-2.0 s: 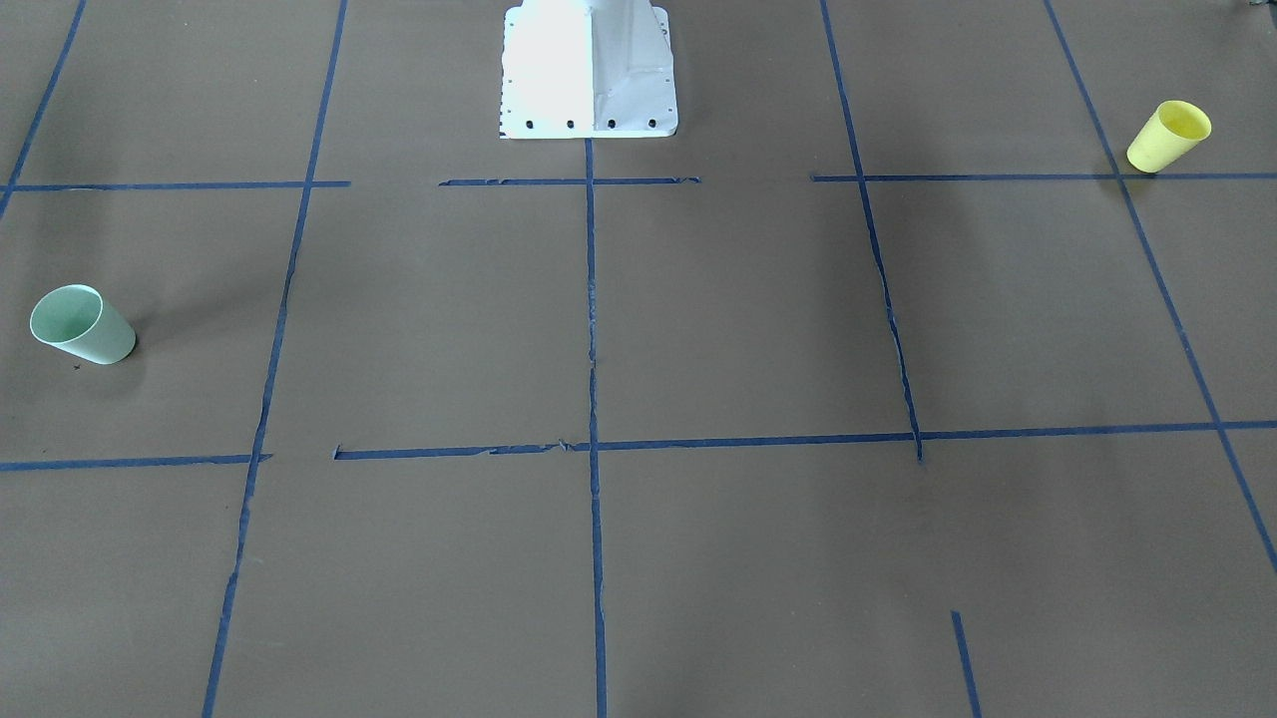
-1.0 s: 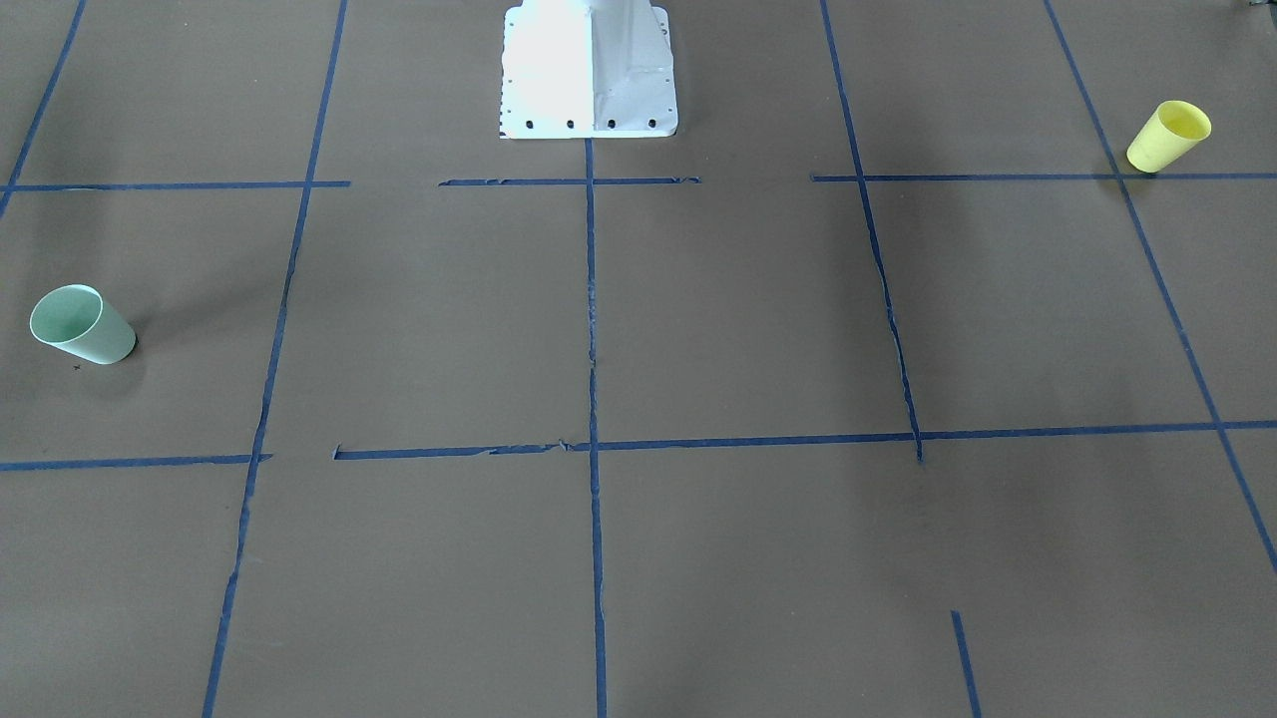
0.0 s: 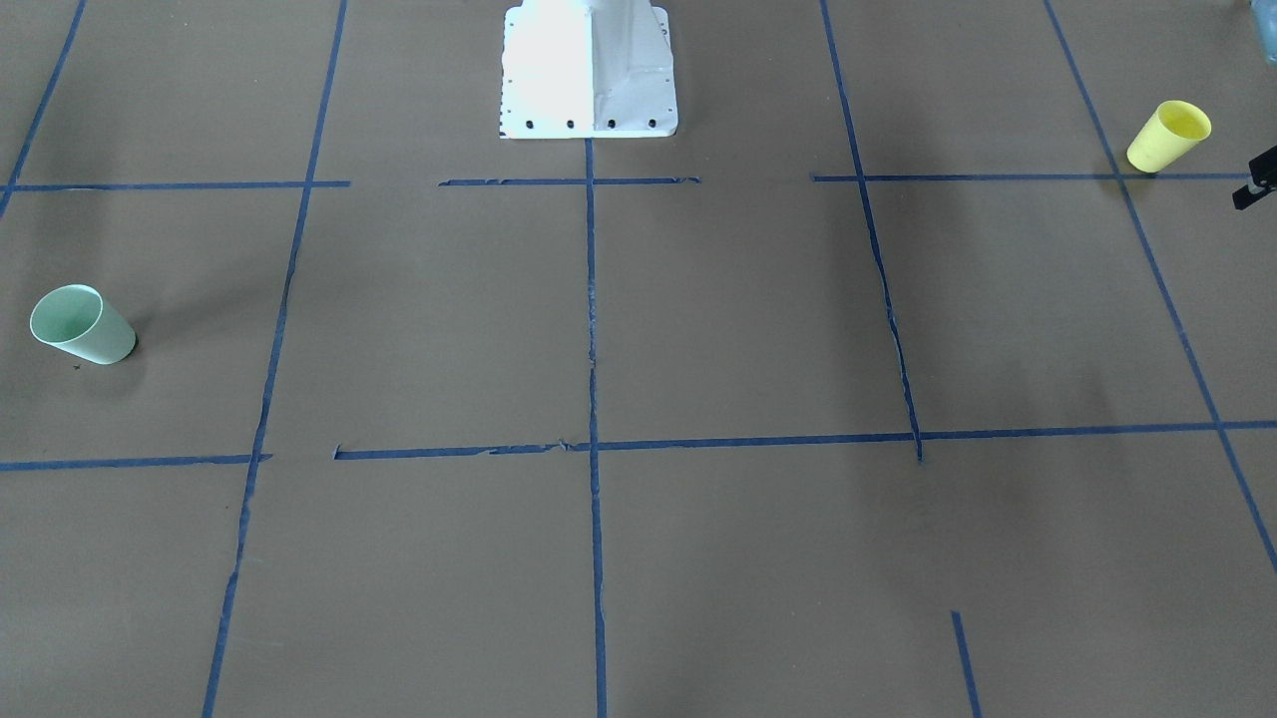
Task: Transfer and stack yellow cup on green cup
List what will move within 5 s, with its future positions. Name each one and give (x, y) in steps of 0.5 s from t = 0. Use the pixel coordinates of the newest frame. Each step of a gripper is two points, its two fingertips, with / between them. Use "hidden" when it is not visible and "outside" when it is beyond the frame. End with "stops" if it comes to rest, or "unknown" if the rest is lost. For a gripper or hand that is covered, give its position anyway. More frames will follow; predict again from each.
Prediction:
yellow cup: (1169, 136) (1169, 136) (1169, 136) (1169, 136) (1169, 136) (1169, 136) (1169, 136) (1169, 136) (1173, 162) (1180, 205) (1187, 247)
robot's left gripper: outside/(1236, 205) (1246, 185)/(1185, 195) (1190, 179)/(1133, 210) (1124, 181)/(1088, 233) (1123, 159)/(1124, 218) (1138, 139)/(1157, 191) (1131, 129)/(1158, 174) (1148, 123)/(1176, 168) (1178, 122)/(1197, 155) (1213, 127)/(1220, 168) (1228, 224)/(1211, 272)

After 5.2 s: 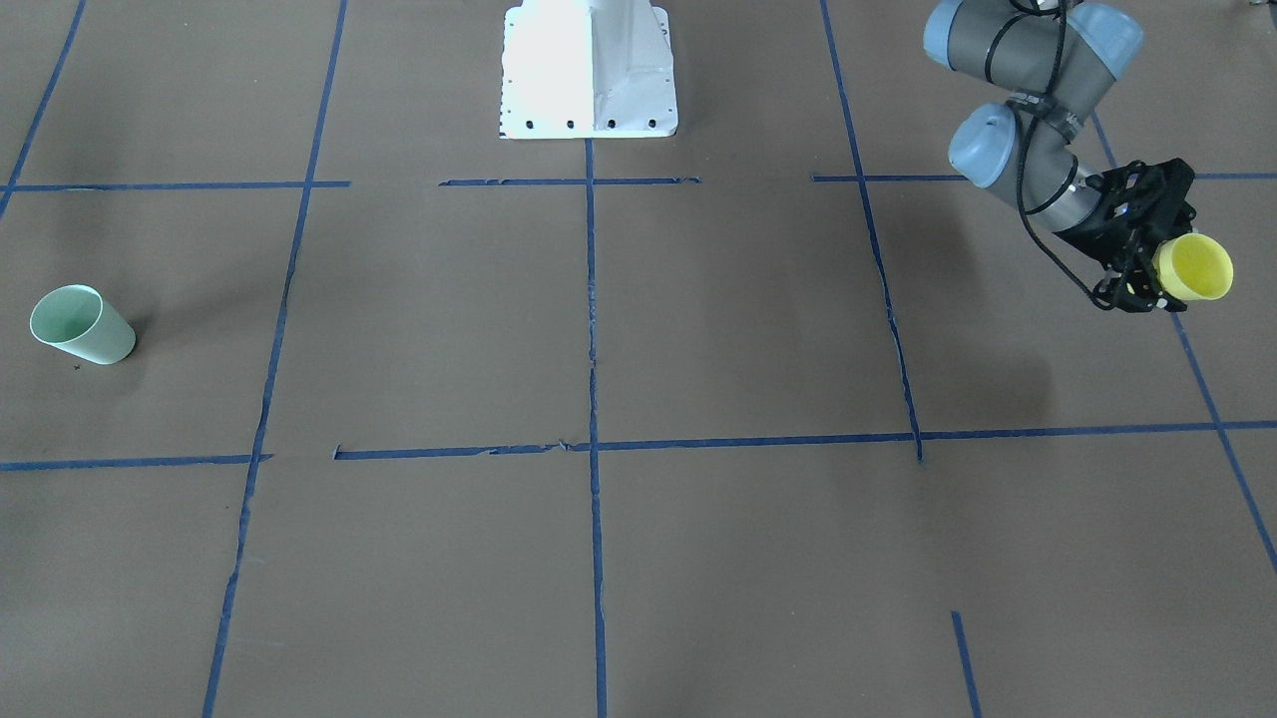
yellow cup: (1189, 265) (1076, 327) (887, 335) (742, 277) (597, 217) (579, 189) (564, 162) (555, 149) (550, 145) (545, 141) (542, 140)
robot's left gripper: (1204, 263)/(1182, 311) (1108, 328)/(1068, 370) (917, 352)/(855, 371) (715, 322)/(657, 310) (608, 261)/(572, 227) (573, 213)/(545, 173) (562, 196)/(534, 154) (555, 190)/(528, 147) (551, 185)/(523, 142) (545, 181)/(518, 137) (541, 179)/(515, 136)
robot's right gripper: outside outside (82, 231)/(1, 258) (309, 226)/(231, 251) (464, 227)/(386, 255) (515, 195)/(441, 229) (535, 167)/(464, 205) (548, 153)/(481, 192) (545, 155)/(487, 189) (540, 162)/(502, 184) (527, 171)/(520, 175)

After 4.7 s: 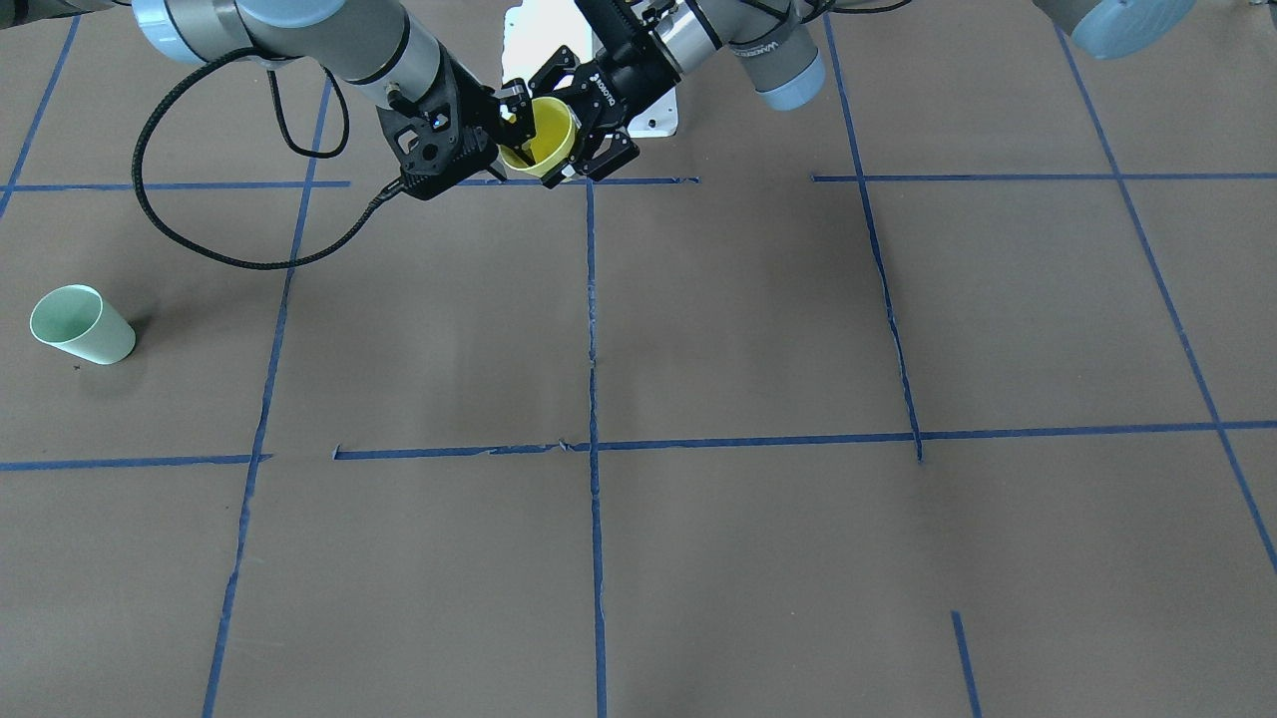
yellow cup: (543, 140) (541, 140) (530, 153) (496, 202) (300, 283) (101, 311) (44, 297) (40, 300) (68, 314) stops
robot's left gripper: (543, 180)/(516, 136) (542, 181)/(514, 138) (553, 184)/(513, 127) (554, 184)/(513, 126) (554, 186)/(513, 129) (556, 190)/(514, 133) (566, 206)/(520, 151) (567, 208)/(521, 154) (566, 207)/(520, 153) (585, 236)/(534, 184) (689, 333)/(622, 298)
robot's right gripper: (538, 164)/(506, 182) (527, 171)/(520, 175) (518, 177)/(513, 179) (492, 214)/(488, 216) (315, 307)/(312, 307) (37, 314)/(34, 313) outside (5, 296)/(1, 295) (20, 298)/(4, 292) (43, 293)/outside outside

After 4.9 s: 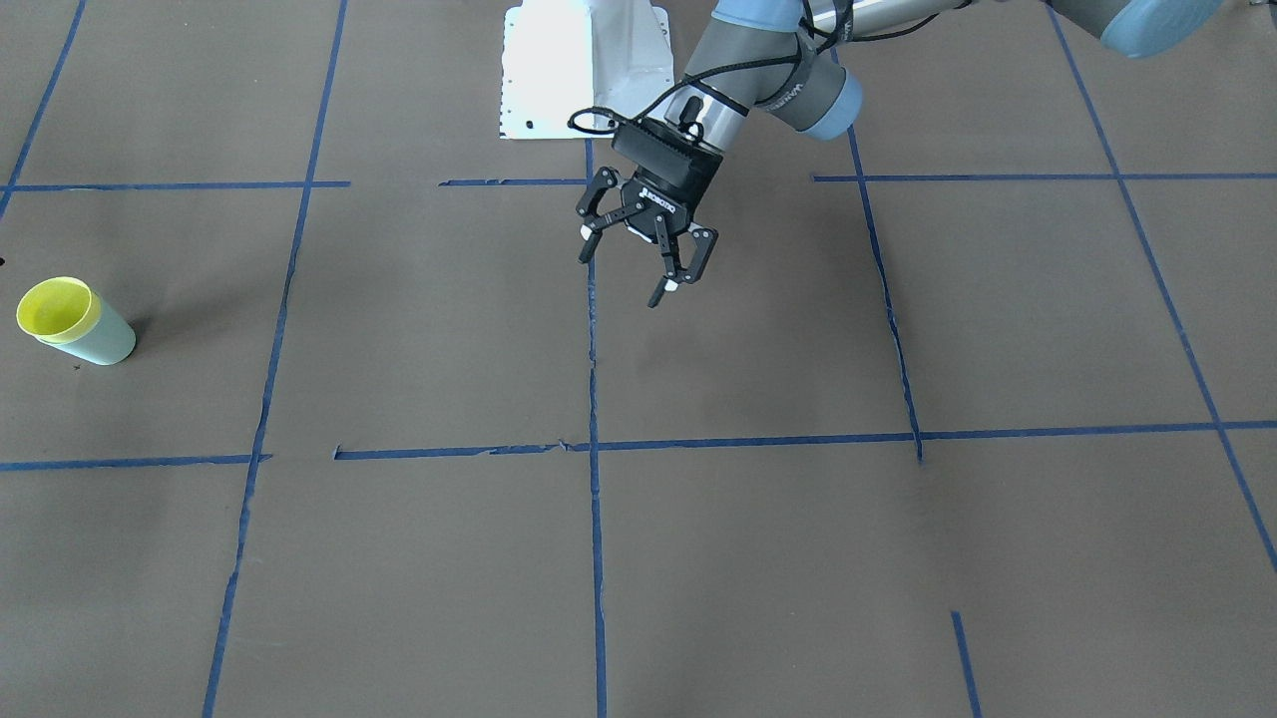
robot's left gripper: (655, 307)/(591, 267) (812, 390)/(738, 364) (997, 425)/(911, 402) (1182, 394)/(1085, 371) outside/(1240, 298) outside/(1275, 247) outside/(1252, 229) outside/(1253, 217) outside stops

